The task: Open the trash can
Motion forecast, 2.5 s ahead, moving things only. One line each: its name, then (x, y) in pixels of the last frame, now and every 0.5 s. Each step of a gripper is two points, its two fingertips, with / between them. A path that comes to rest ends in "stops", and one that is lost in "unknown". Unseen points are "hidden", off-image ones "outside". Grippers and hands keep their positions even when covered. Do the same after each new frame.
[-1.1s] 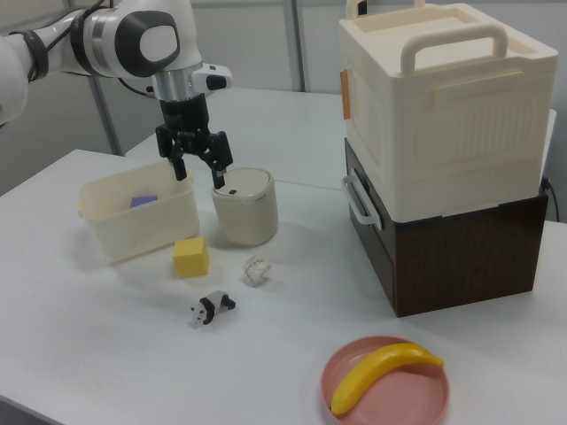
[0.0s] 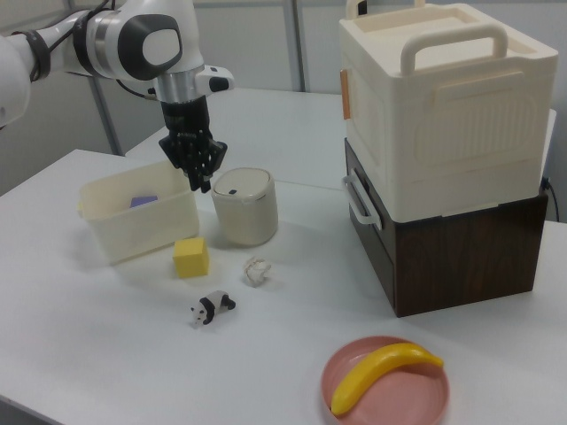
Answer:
black robot gripper: (195, 190)/(205, 192) (209, 171)/(214, 170) (221, 178)/(225, 176) (229, 185)/(235, 184) (205, 176)/(225, 179) (180, 168)/(216, 175)

